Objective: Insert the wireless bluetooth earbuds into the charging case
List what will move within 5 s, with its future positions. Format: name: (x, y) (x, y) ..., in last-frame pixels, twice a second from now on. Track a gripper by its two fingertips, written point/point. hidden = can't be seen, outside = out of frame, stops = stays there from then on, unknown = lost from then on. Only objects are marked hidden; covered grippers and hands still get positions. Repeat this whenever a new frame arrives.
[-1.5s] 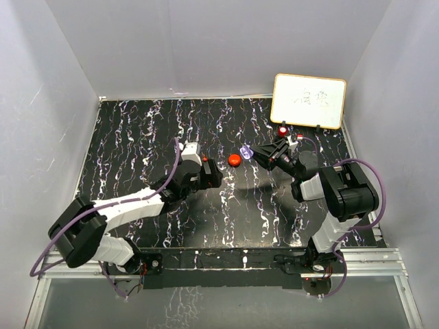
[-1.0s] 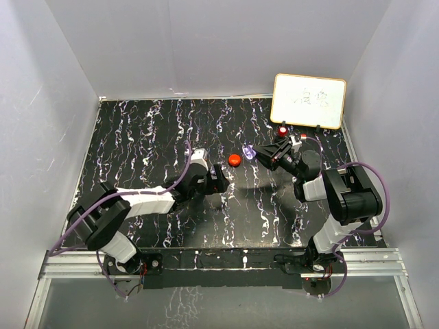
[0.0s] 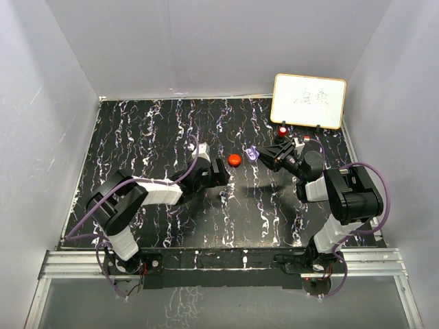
robot's left gripper: (210, 177)/(229, 175) (214, 175)/(232, 173) (212, 173)/(230, 171) (212, 171)/(230, 170) (209, 171)/(226, 170) (207, 170)/(220, 172) (210, 169)/(218, 170) (211, 169)/(218, 170) stops

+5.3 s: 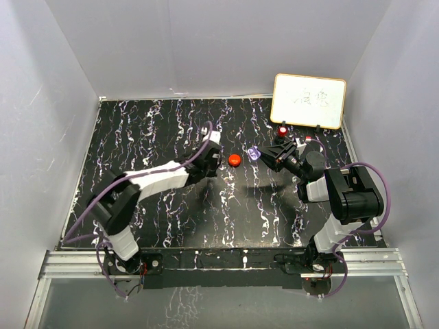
robot's left gripper: (209, 167)/(213, 168) (225, 146)/(227, 147) (237, 142)/(240, 143) (245, 144)/(247, 145) (251, 147)/(253, 149) stops

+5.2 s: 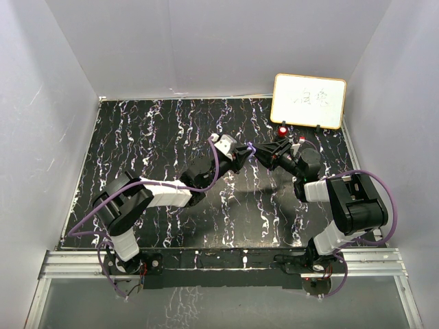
robot's left gripper: (250, 148)/(252, 150) (249, 148)/(252, 150) (248, 148)/(253, 151) (239, 139)/(250, 147) (222, 149)/(239, 160) (220, 160)/(240, 173) (231, 153)/(251, 167) (233, 142)/(255, 155) (227, 140)/(249, 152) (223, 143)/(245, 155) (225, 144)/(246, 156)

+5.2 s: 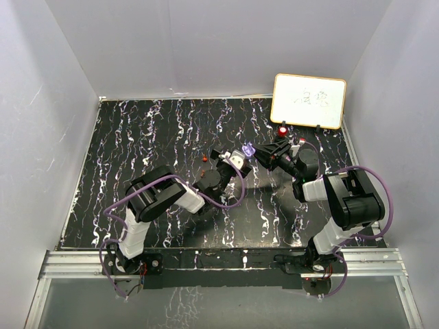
robot's left gripper: (227, 143)/(249, 156) (229, 141)/(250, 154) (226, 141)/(247, 153) (219, 140)/(241, 151) (189, 138)/(216, 143) (191, 158)/(216, 162) (194, 165)/(218, 169) (194, 165)/(218, 169) (188, 166)/(212, 168) (188, 166)/(212, 168) (185, 165)/(209, 166)
robot's right gripper: (252, 146)/(251, 149) (252, 146)/(251, 149) (252, 146)/(251, 150) (252, 150)/(251, 153) (255, 148)/(255, 151) (258, 149)/(260, 151) (257, 150)/(259, 152) (257, 146)/(265, 155) (245, 150)/(258, 156) (233, 156)/(248, 159) (224, 158)/(238, 160)

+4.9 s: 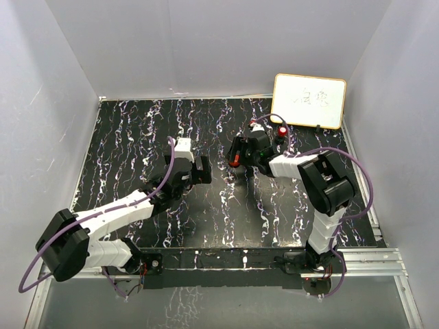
red charging case: (235, 161) (231, 162) (228, 162) (229, 163) hidden hidden hidden (224, 158) hidden hidden (215, 162)
robot's left gripper: (186, 165)/(210, 166) (185, 164)/(209, 165) (189, 165)/(212, 167) (190, 165)/(213, 166) (186, 163)/(209, 164) (182, 162)/(205, 162) (181, 162)/(204, 162) (188, 161)/(207, 164) (201, 163)/(215, 164) (207, 161)/(219, 161) (210, 159)/(220, 159)
robot's right gripper: (226, 157)/(240, 159) (221, 162)/(235, 163) (222, 158)/(236, 159) (223, 161)/(237, 163) (219, 163)/(234, 162) (221, 164)/(234, 162) (223, 164)/(233, 162) (221, 160)/(230, 156) (217, 168)/(224, 162) (214, 169)/(220, 162) (210, 168)/(216, 161)

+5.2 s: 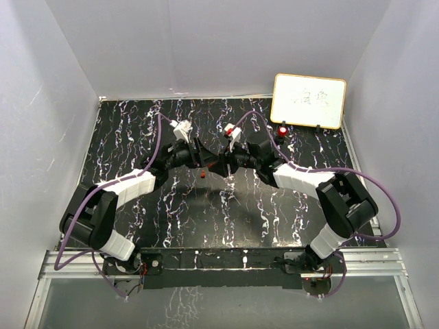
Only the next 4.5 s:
red charging case: (215, 162) (214, 162) (214, 162) (214, 161) (213, 160) (213, 159) (214, 159) (214, 156) (219, 157) (223, 157)
robot's left gripper: (211, 158)/(220, 158) (211, 158)/(219, 157) (211, 159)/(219, 158) (213, 159)/(220, 158) (214, 157)/(216, 156) (214, 159)/(216, 158) (215, 155)/(217, 154) (214, 152)/(216, 151) (219, 151)/(221, 150) (224, 153)/(225, 152)
robot's right gripper: (209, 168)/(215, 161) (208, 167)/(213, 159) (208, 167)/(214, 159) (208, 165)/(214, 158) (207, 162)/(213, 155) (212, 160)/(223, 149) (223, 155)/(234, 151) (231, 158)/(235, 160) (229, 155)/(230, 157) (228, 155)/(229, 157)

